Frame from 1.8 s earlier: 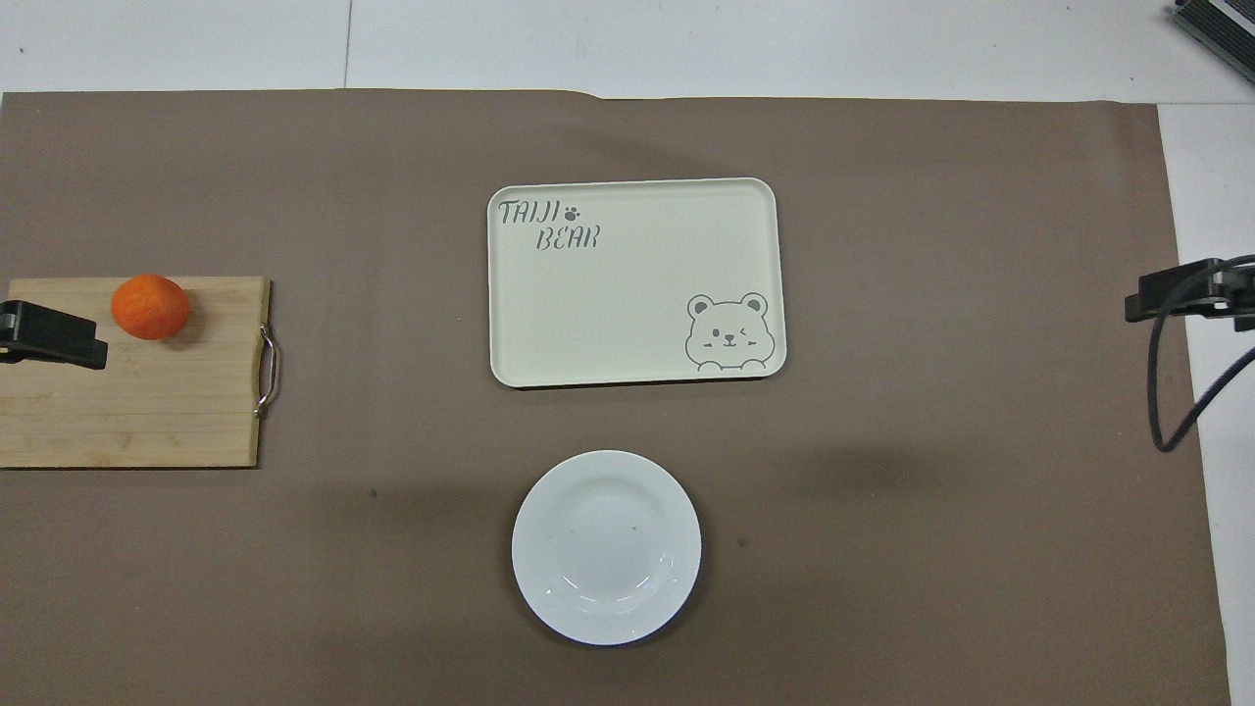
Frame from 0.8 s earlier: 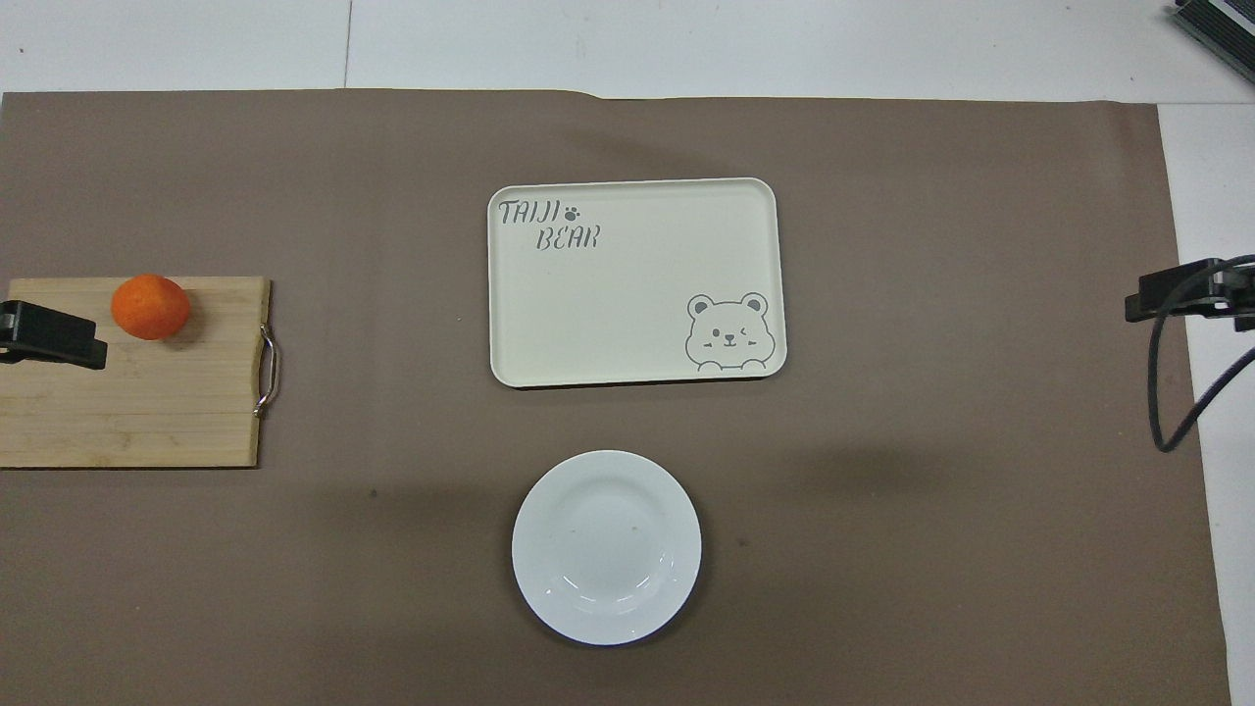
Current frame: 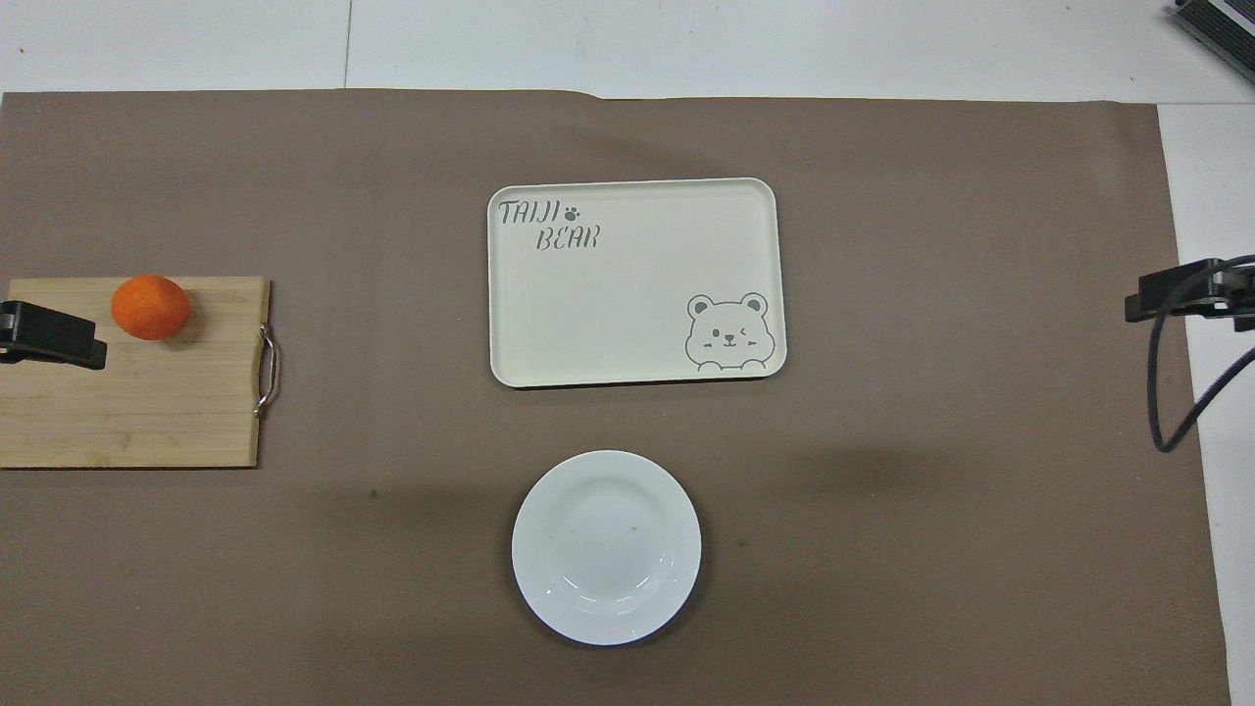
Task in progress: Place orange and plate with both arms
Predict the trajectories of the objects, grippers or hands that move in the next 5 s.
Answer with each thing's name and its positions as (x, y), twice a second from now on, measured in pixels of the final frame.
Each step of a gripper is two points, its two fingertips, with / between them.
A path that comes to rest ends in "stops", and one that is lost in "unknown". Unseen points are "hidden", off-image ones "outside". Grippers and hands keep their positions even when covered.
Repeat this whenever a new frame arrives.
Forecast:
robot's left gripper: (85, 358)/outside (85, 358)/outside (85, 358)/outside (85, 358)/outside (85, 358)/outside (85, 358)/outside (84, 359)/outside (77, 341)/outside (66, 327)/outside (109, 305)/(11, 302) (146, 274)/(61, 272)

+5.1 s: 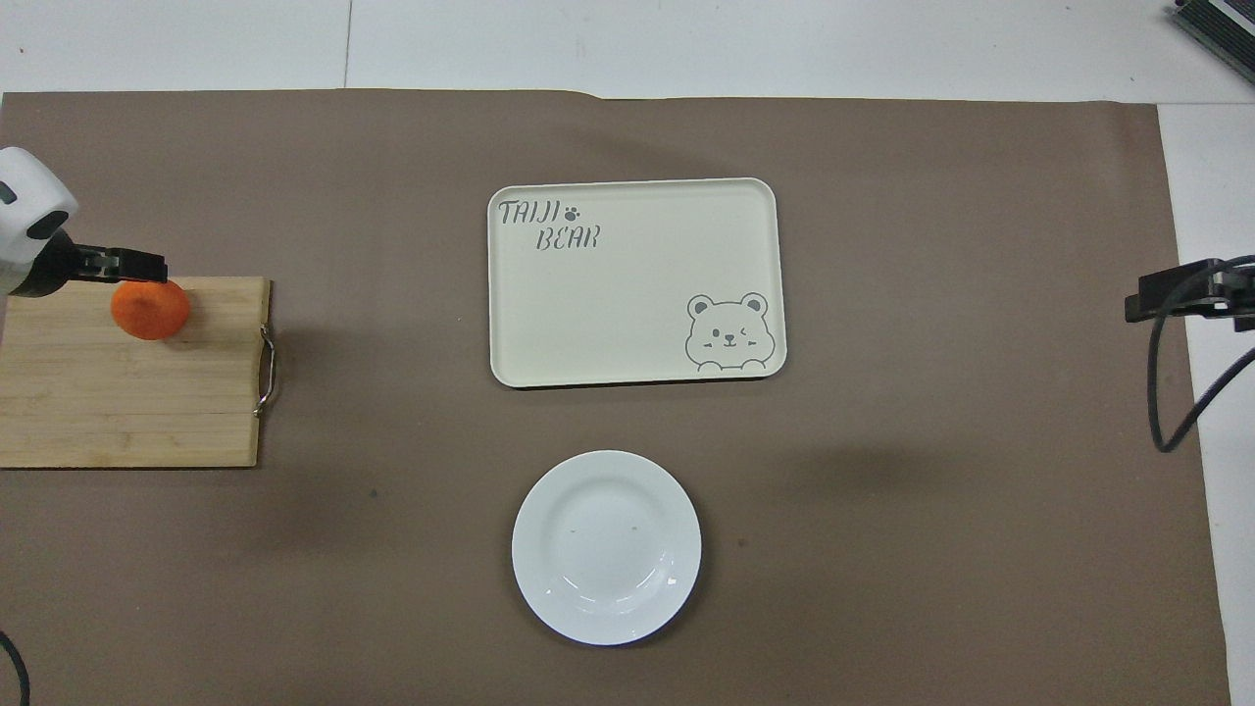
orange: (149, 306) (149, 306) (149, 306) (143, 310) (148, 310) (151, 305) (145, 289) (114, 278) (134, 284) (292, 329) (447, 427)
robot's left gripper: (151, 271)/(67, 269) (156, 271)/(78, 270) (167, 274)/(91, 284) (167, 278)/(93, 294) (173, 289)/(102, 307) (173, 293)/(113, 308) (175, 284)/(113, 298) (141, 263)/(70, 276) (160, 274)/(81, 284) (339, 314)/(264, 321) (486, 426)/(415, 428)

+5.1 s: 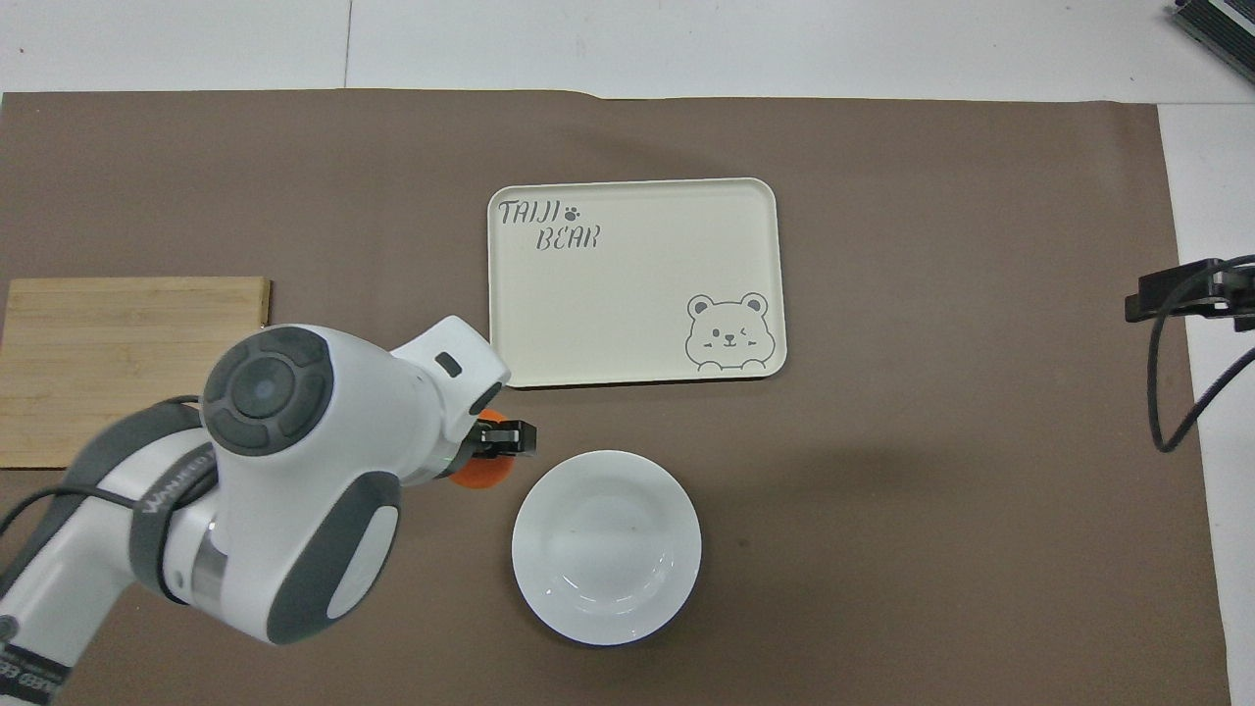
orange: (477, 449) (588, 549) (608, 559) (637, 570) (642, 564) stops
robot's left gripper: (514, 442)/(445, 443) (620, 537)/(558, 534) (639, 551)/(579, 551) (652, 514)/(578, 518) (515, 351)/(433, 354) (320, 287)/(224, 280) (124, 304)/(10, 288) (66, 320)/outside (58, 321)/outside stops
robot's right gripper: (1237, 318)/(1135, 309) (1237, 318)/(1135, 309) (1237, 318)/(1135, 309) (1237, 318)/(1135, 309) (1237, 320)/(1135, 311) (1210, 342)/(1109, 336) (981, 390)/(893, 382) (835, 445)/(770, 425) (773, 492)/(724, 476) (726, 527)/(689, 518) (712, 534)/(678, 531)

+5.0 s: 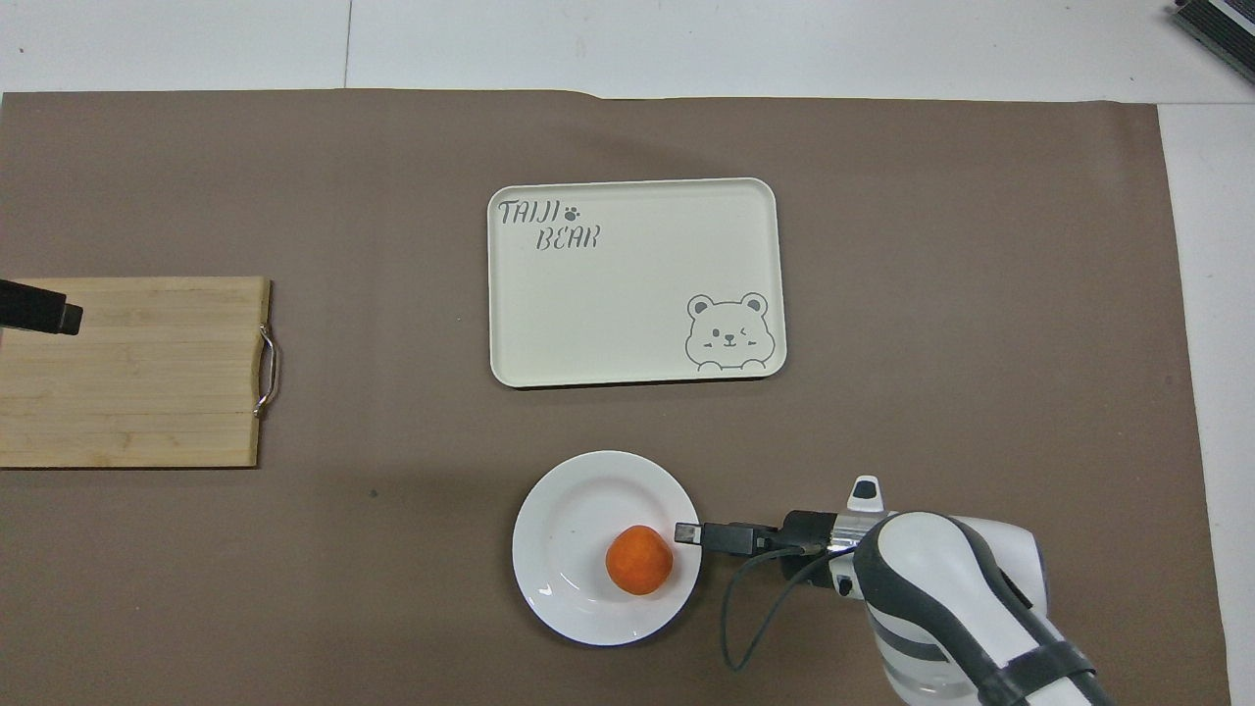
orange: (637, 559) (637, 559) (620, 553) (589, 536) (544, 528) (556, 499) (597, 401) (609, 283) (617, 249) (612, 251) (602, 265)
white round plate: (606, 547) (606, 547) (600, 545) (594, 537) (585, 528) (594, 480) (640, 395) (645, 313) (648, 283) stops
robot's right gripper: (711, 535)/(677, 532) (694, 546)/(667, 546) (680, 541)/(678, 541) (674, 530)/(673, 530) (664, 523)/(663, 523) (679, 480)/(678, 479) (724, 398)/(723, 397) (727, 322)/(726, 321) (731, 282)/(729, 281) (724, 296)/(723, 295) (717, 293)/(716, 292)

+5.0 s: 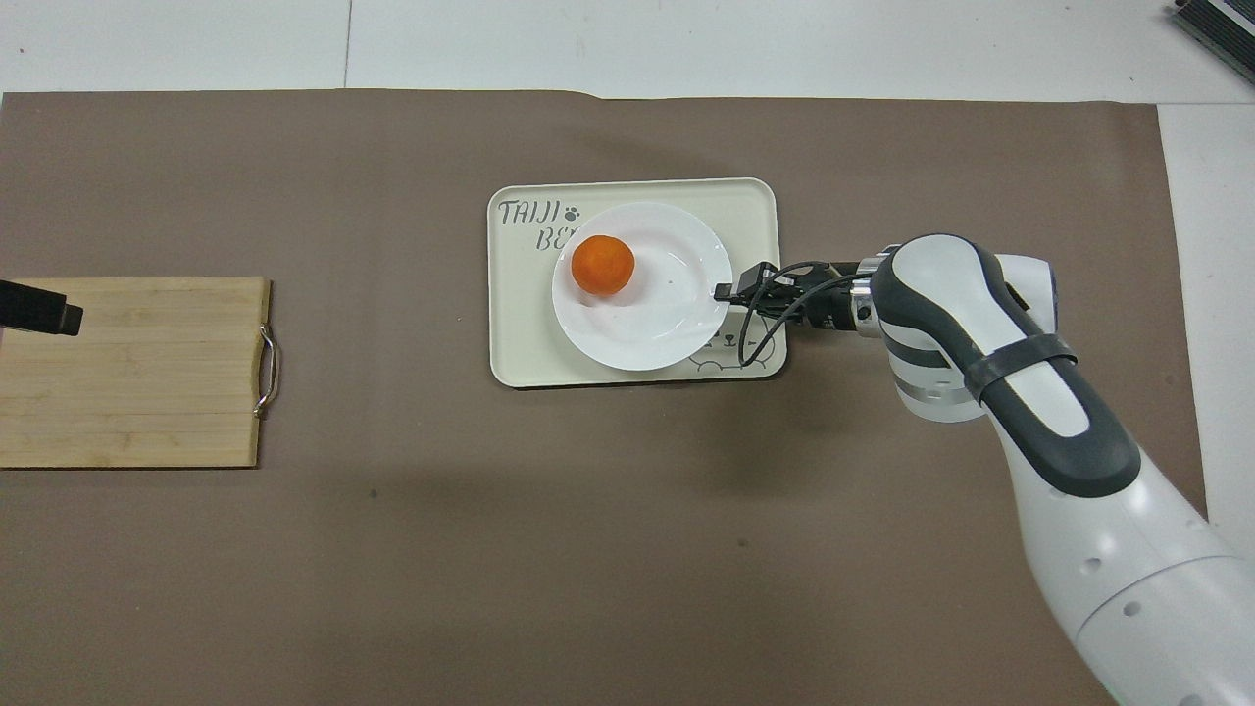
orange: (602, 265) (600, 273) (619, 300) (606, 296) stops
robot's right gripper: (718, 294)/(717, 293) (721, 290)/(711, 281) (771, 277)/(732, 255) (831, 254)/(777, 236) (913, 254)/(842, 240) (1018, 303)/(931, 293) (1116, 365)/(1012, 357) (1202, 421)/(1085, 409) (1237, 429)/(1121, 411) outside/(1152, 387) outside/(1148, 378)

